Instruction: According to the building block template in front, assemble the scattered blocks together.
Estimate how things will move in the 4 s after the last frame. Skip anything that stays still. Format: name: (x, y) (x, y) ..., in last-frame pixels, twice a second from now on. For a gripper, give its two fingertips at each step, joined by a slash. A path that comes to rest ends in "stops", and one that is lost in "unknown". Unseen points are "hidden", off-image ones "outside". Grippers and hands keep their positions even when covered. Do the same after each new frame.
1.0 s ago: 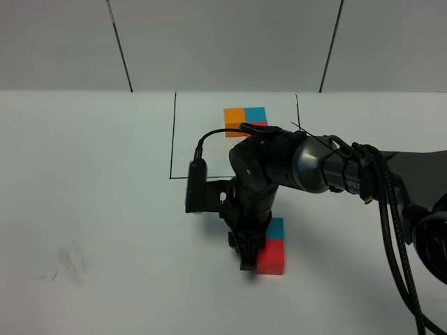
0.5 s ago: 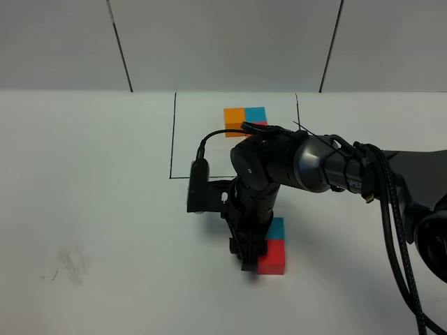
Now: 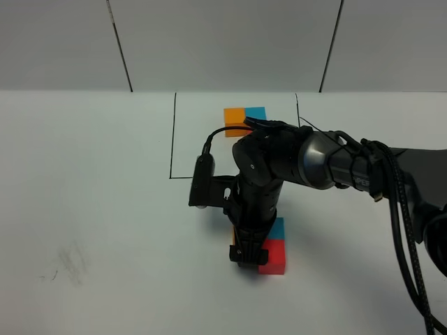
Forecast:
black robot gripper: (247, 264)/(247, 218) (279, 198)/(288, 172) outside outside outside outside outside outside outside

